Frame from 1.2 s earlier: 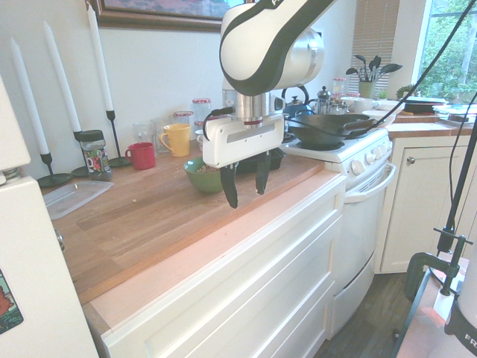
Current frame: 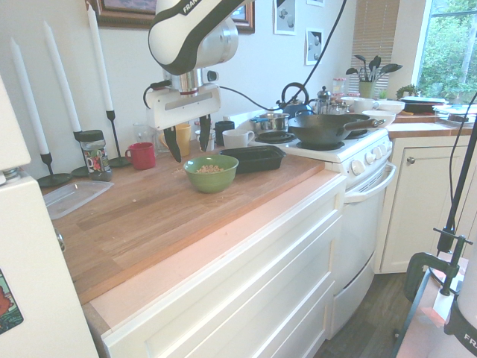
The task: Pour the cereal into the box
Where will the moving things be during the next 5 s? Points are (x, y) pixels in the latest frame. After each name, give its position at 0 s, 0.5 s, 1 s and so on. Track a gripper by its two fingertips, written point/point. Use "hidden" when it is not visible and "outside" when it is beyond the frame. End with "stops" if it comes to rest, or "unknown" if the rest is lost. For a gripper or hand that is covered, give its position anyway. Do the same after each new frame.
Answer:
green bowl: (211, 174) (211, 174) (211, 174) (211, 174) (212, 173) (217, 171) (211, 163) (208, 141) (226, 129) (234, 127) (239, 127)
robot gripper: (180, 162)/(203, 151) (181, 181)/(205, 169) (185, 197)/(208, 181) (191, 195)/(209, 179) (196, 193)/(206, 182) (200, 189)/(207, 179) (193, 176)/(200, 167) (188, 150)/(196, 143) (204, 134)/(212, 131) (214, 127)/(221, 126) (220, 123)/(227, 123)

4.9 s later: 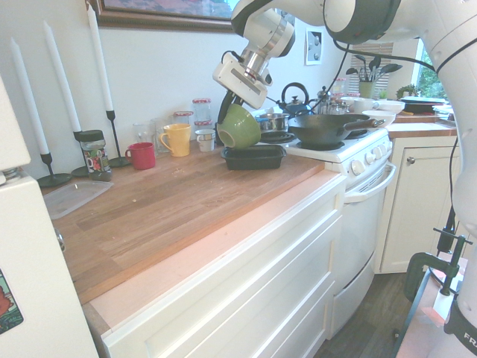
green bowl: (238, 127) (241, 130) (239, 128) (238, 127) (225, 127) (211, 127) (198, 127) (179, 149) (183, 177) (180, 181) (177, 184)
robot gripper: (219, 123)/(227, 123) (221, 124)/(228, 125) (222, 118)/(228, 120) (223, 112)/(229, 116) (207, 118)/(214, 119) (191, 123)/(199, 123) (175, 129)/(184, 126) (158, 160)/(166, 153) (164, 190)/(171, 181) (164, 198)/(172, 186) (160, 201)/(174, 187)

